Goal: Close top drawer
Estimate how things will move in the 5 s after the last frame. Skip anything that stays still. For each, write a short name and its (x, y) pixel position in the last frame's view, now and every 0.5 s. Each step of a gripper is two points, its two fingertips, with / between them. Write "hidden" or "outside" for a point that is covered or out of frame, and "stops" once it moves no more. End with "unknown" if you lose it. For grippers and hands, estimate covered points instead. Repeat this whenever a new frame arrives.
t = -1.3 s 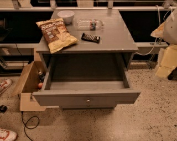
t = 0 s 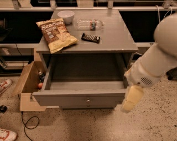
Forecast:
gray top drawer: (87, 80) (87, 80) (87, 80) (87, 80) (87, 80) (87, 78) (87, 77) (87, 76) (87, 75) (87, 73) (87, 71)
robot gripper with yellow fingers: (125, 75)/(124, 111) (119, 87)/(119, 111) (112, 100)/(114, 112) (110, 107)/(112, 110) (115, 102)/(116, 105) (114, 99)/(115, 102) (113, 97)/(114, 99) (112, 94)/(113, 97) (112, 91)/(112, 94) (111, 88)/(112, 90) (109, 82)/(110, 85)

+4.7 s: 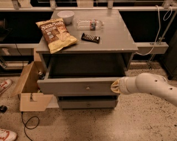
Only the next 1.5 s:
gray top drawer: (87, 72) (87, 70) (87, 66) (87, 65)
robot gripper with yellow fingers: (111, 86)/(112, 89) (108, 80)/(109, 83) (105, 74)/(105, 77) (104, 72)/(104, 75)

